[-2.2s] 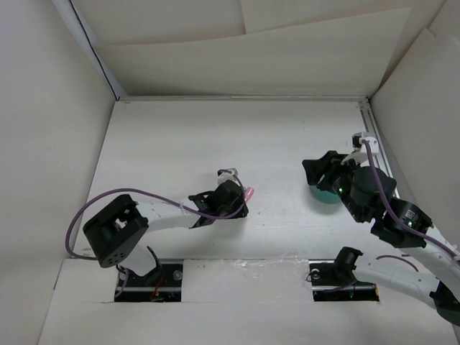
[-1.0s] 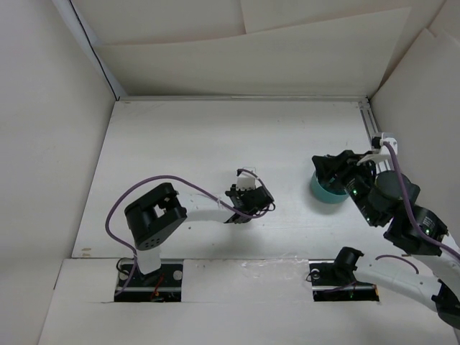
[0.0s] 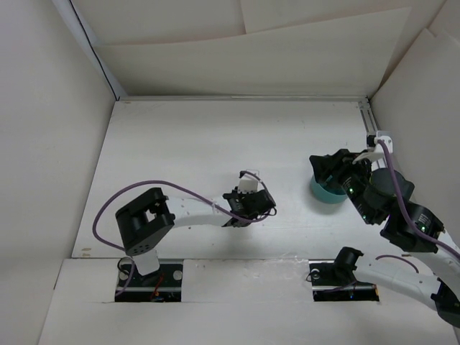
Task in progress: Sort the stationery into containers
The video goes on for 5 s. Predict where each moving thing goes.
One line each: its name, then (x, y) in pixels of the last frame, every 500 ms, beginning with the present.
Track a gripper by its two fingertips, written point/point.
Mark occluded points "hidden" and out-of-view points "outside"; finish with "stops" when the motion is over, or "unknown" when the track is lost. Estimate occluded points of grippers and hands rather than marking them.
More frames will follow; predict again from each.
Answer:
pink highlighter: hidden hidden (336, 177) (329, 189) (320, 184) (324, 185) (331, 183) (331, 183) (329, 185) (329, 189) (329, 190)
robot's left gripper: (242, 207)/(248, 207) (250, 205)/(256, 205) (303, 186)/(309, 187) (313, 193)/(318, 195) (308, 186)/(313, 188) (313, 188)/(318, 190) (319, 186)/(324, 188) (319, 186)/(324, 188) (317, 188)/(323, 190) (318, 186)/(325, 189) (313, 189)/(320, 191)
robot's right gripper: (311, 155)/(325, 155) (315, 155)/(329, 155) (349, 140)/(368, 144) (352, 140)/(371, 145) (349, 142)/(367, 145) stops

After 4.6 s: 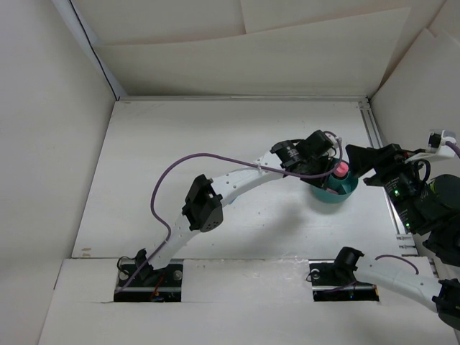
blue highlighter: (233, 197) (233, 197) (233, 197) hidden hidden hidden hidden hidden hidden hidden (325, 172)
robot's left gripper: (319, 186)/(326, 189) (306, 187)/(311, 189) (231, 192)/(240, 192) (226, 205)/(238, 205) (226, 200)/(238, 201) (223, 198)/(235, 199) (229, 199)/(235, 200) (228, 199)/(239, 200) (231, 197)/(237, 198) (254, 192)/(261, 193) (315, 179)/(321, 182)
robot's right gripper: (349, 144)/(366, 146) (351, 146)/(368, 148) (334, 153)/(352, 154) (327, 152)/(344, 153) (327, 152)/(344, 152) (324, 151)/(342, 151) (323, 151)/(341, 151) (321, 151)/(339, 151) (320, 151)/(338, 151) (326, 151)/(345, 153) (345, 153)/(363, 157)

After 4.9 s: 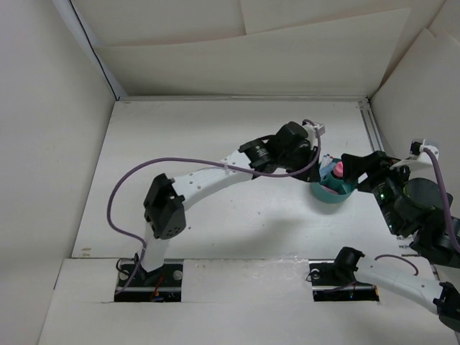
blue highlighter: (326, 170) (324, 178) (320, 179) (309, 177) (306, 184) (305, 183) (306, 182) (307, 182) (314, 182) (325, 181) hidden
robot's left gripper: (313, 177)/(319, 180) (309, 188)/(315, 190) (311, 187)/(317, 189) (294, 188)/(299, 191) (301, 192)/(306, 196) (300, 186)/(305, 189) (300, 186)/(305, 190) (300, 187)/(306, 191) (294, 181)/(311, 194) (256, 189)/(278, 202) (240, 200)/(262, 210)
robot's right gripper: (344, 153)/(363, 157) (346, 153)/(364, 157) (351, 156)/(367, 161) (340, 162)/(361, 168) (311, 166)/(331, 169) (308, 169)/(323, 171) (313, 169)/(318, 170) (312, 167)/(315, 168) (320, 168)/(323, 168) (332, 169)/(335, 170) (336, 171)/(340, 172)

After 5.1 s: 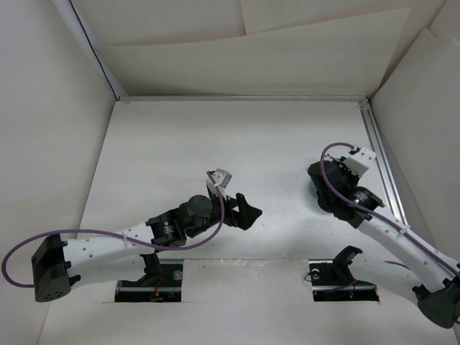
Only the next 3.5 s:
robot's left gripper: (240, 201)/(262, 211) (242, 203)/(264, 212) (242, 204)/(264, 213) (242, 204)/(264, 213) (242, 204)/(264, 213) (241, 202)/(263, 211) (222, 199)/(245, 205) (194, 200)/(210, 204)
robot's right gripper: (341, 170)/(345, 172) (346, 168)/(349, 170) (344, 172)/(347, 174) (344, 174)/(347, 177) (343, 174)/(350, 180) (347, 169)/(358, 179) (334, 165)/(358, 179) (320, 191)/(340, 183)

